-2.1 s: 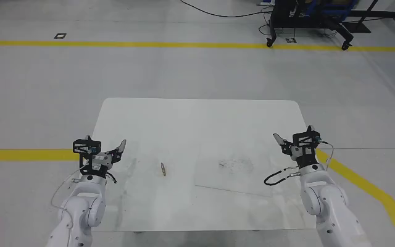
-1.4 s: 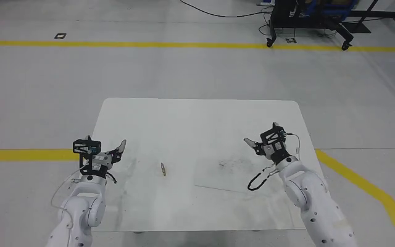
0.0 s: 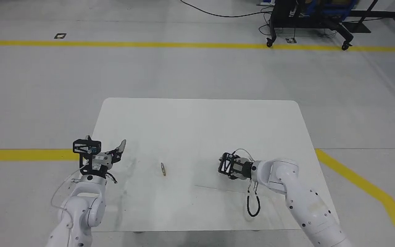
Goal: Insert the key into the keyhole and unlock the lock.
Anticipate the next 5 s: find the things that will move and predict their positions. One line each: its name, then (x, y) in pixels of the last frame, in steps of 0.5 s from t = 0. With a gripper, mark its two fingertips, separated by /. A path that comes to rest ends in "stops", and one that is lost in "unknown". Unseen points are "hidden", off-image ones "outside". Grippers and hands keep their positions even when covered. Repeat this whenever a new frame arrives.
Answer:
small silver key: hidden (222, 161) (218, 162) (212, 159) (205, 158) (200, 154) (198, 150) (196, 145) stops
robot's left gripper: (89, 138)/(129, 142) (89, 138)/(129, 142) (89, 138)/(129, 142) (89, 138)/(129, 142) (138, 123)/(151, 135) (157, 119)/(166, 130) (182, 129)/(178, 145) (190, 136)/(188, 145) (193, 141)/(192, 148) (194, 144)/(194, 146) (194, 144)/(194, 145)
robot's right gripper: (218, 170)/(221, 159) (218, 161)/(218, 161) (215, 161)/(215, 161) (214, 155)/(214, 155) (201, 153)/(201, 153) (202, 152)/(202, 152) (202, 145)/(201, 145) (197, 141)/(197, 141) (197, 140)/(197, 139) (197, 141)/(197, 141) (198, 143)/(198, 143)

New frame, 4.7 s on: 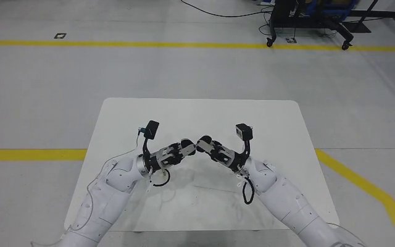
small silver key: (196, 145) (194, 142) (192, 139) (197, 150) (203, 159) (205, 160) (214, 154) (227, 144) (235, 138) stops
robot's left gripper: (195, 146)/(195, 146) (191, 141)/(191, 142) (181, 131)/(181, 131) (195, 152)/(195, 153) (201, 159)/(202, 159) (203, 159)/(203, 159) (200, 150)/(203, 164) (197, 147)/(200, 169) (145, 149)/(172, 175) (139, 169)/(175, 179) (153, 167)/(172, 172)
robot's right gripper: (198, 141)/(198, 141) (200, 148)/(197, 139) (206, 155)/(199, 137) (210, 161)/(212, 141) (205, 161)/(207, 154) (206, 161)/(206, 160) (214, 153)/(214, 153) (237, 138)/(237, 138) stops

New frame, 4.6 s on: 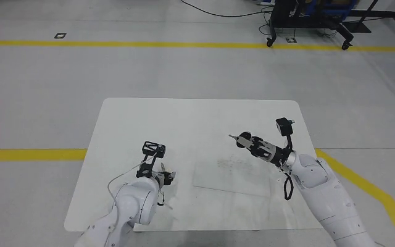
small silver key: (235, 138) (235, 138) (235, 138) (235, 138) (235, 138) (235, 138) (235, 138) (235, 138) (229, 133) (219, 129) (213, 133)
brass padlock: (164, 169) (164, 169) (164, 169) (164, 169) (164, 169) (171, 164) (179, 157) (182, 156) (175, 157) (172, 155) (178, 149)
robot's left gripper: (142, 166)/(178, 175) (154, 167)/(170, 171) (163, 168)/(163, 168) (163, 168)/(163, 168) (163, 167)/(165, 167) (162, 167)/(163, 168) (173, 157)/(174, 157) (182, 154)/(183, 154) (179, 151)/(179, 151) (174, 146)/(174, 146) (183, 140)/(183, 139)
robot's right gripper: (237, 138)/(237, 138) (237, 138)/(237, 138) (237, 138)/(237, 138) (237, 138)/(237, 138) (237, 138)/(237, 138) (237, 138)/(237, 138) (237, 138)/(237, 138) (237, 138)/(237, 138) (234, 136)/(234, 136) (217, 129)/(217, 129) (215, 129)/(215, 129)

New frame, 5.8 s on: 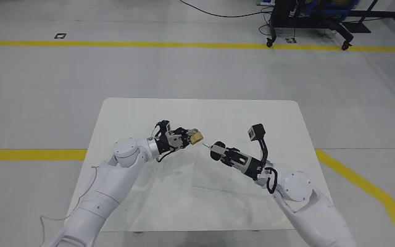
small silver key: (208, 146) (206, 149) (206, 149) (206, 149) (206, 154) (202, 153) (205, 145) (202, 145) stops
robot's right gripper: (210, 146)/(210, 146) (209, 150)/(209, 150) (209, 150)/(209, 150) (209, 150)/(209, 150) (208, 154)/(208, 154) (205, 153)/(205, 154) (204, 145)/(204, 146) stops

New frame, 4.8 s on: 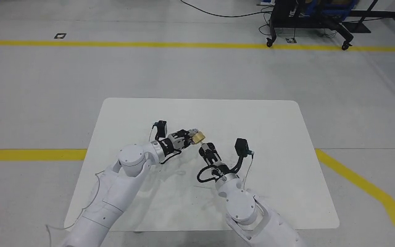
small silver key: (202, 143) (202, 142) (201, 141) (201, 141) (200, 141) (199, 140) (199, 141) (201, 141) (199, 143) (193, 147) (189, 149)
robot's right gripper: (203, 143)/(203, 143) (204, 142)/(204, 142) (201, 134)/(211, 153) (204, 135)/(201, 158) (200, 139)/(196, 151) (202, 136)/(197, 148) (199, 141)/(198, 141) (204, 140)/(204, 140) (203, 139)/(203, 140) (218, 125)/(197, 158) (220, 124)/(197, 160)

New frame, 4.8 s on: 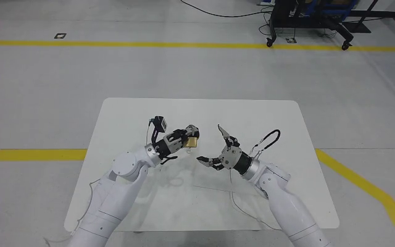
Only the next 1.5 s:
small silver key: (189, 149) (190, 149) (192, 150) (208, 160)
brass padlock: (191, 140) (192, 140) (193, 141) (207, 151)
robot's left gripper: (198, 127)/(197, 127) (197, 127)/(197, 127) (201, 131)/(201, 131) (208, 138)/(209, 138)
robot's right gripper: (220, 124)/(197, 160) (226, 124)/(204, 158) (283, 132)/(263, 134) (290, 131)/(269, 132)

